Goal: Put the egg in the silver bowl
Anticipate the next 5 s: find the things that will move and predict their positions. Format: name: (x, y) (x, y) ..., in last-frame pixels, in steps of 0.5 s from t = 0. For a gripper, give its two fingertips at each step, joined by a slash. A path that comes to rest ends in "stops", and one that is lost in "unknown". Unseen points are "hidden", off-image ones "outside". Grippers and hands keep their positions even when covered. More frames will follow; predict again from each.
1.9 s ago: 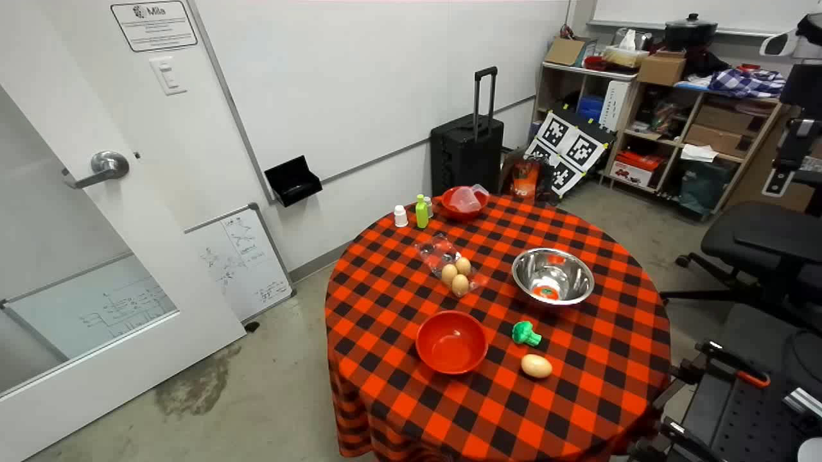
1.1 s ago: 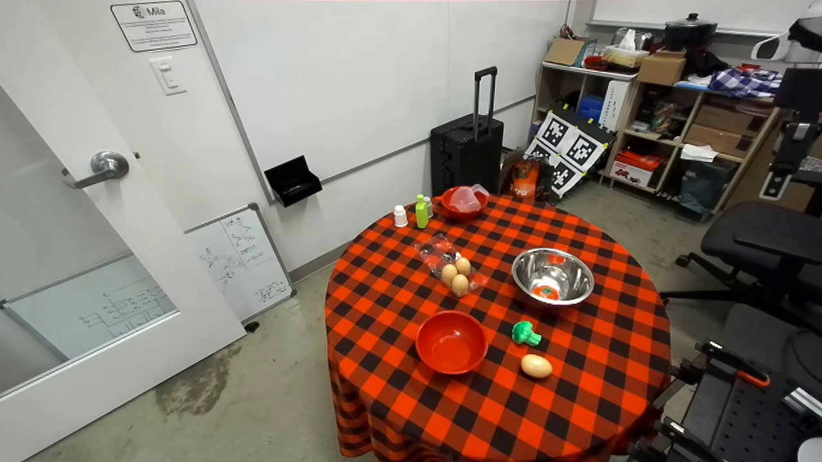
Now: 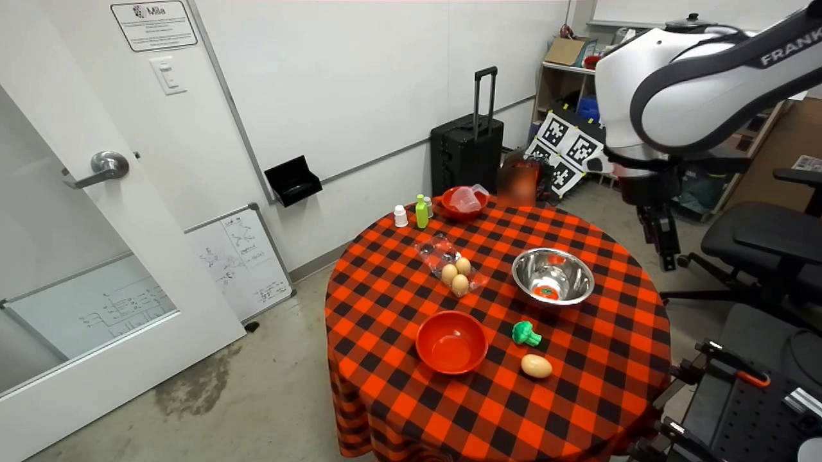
gripper: (655, 240)/(669, 267) (615, 263)/(627, 290) (579, 287)/(590, 314) (557, 303)/(568, 333) (551, 312)/(558, 344) (545, 327)/(550, 359) (542, 340)/(547, 372) (537, 341)/(542, 373) (537, 345)/(542, 377) (537, 347)/(542, 378) (540, 355)/(545, 379)

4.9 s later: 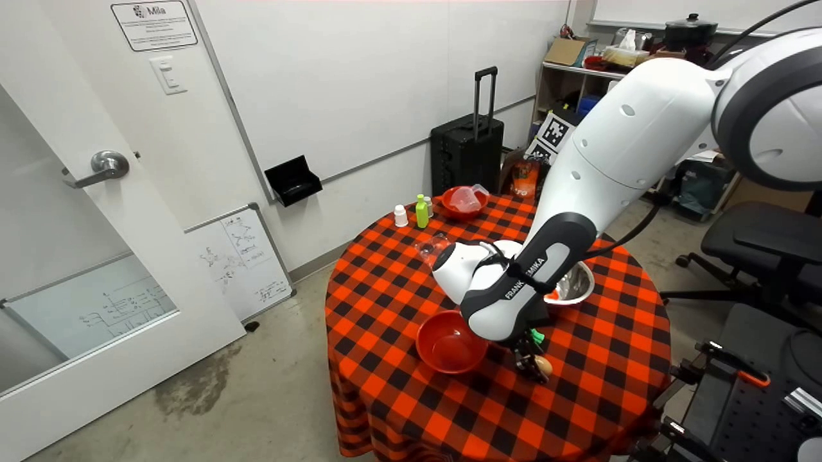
brown egg: (537, 366) (539, 367) (538, 353) (539, 321) (554, 282) (573, 262) (577, 264) (567, 267) (559, 271) (561, 282) (561, 287)
gripper: (539, 353)/(545, 379) (543, 359)/(547, 376) (542, 352)/(545, 368) (543, 316)/(545, 331) (559, 272)/(558, 285) (583, 254)/(579, 266) (586, 266)/(581, 278) (577, 272)/(572, 284) (567, 269)/(560, 279) (571, 280)/(562, 289) (571, 275)/(556, 292)

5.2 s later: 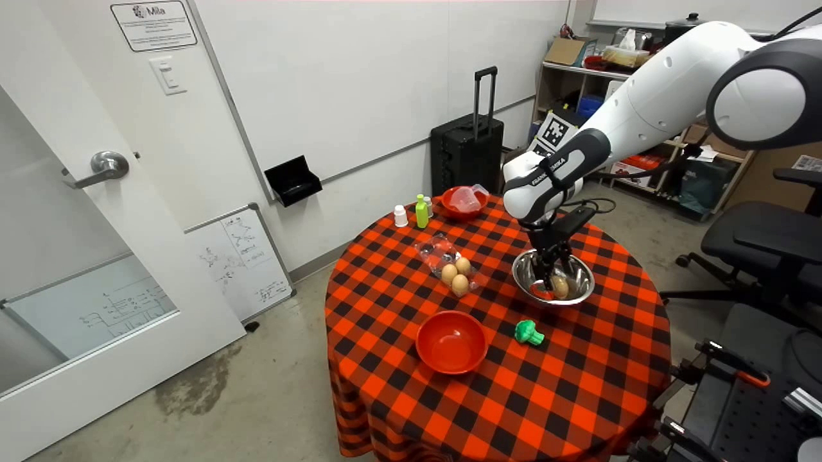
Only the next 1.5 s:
gripper: (570, 273)/(555, 290) (569, 263)/(551, 279) (577, 241)/(559, 257) (589, 221)/(578, 240)

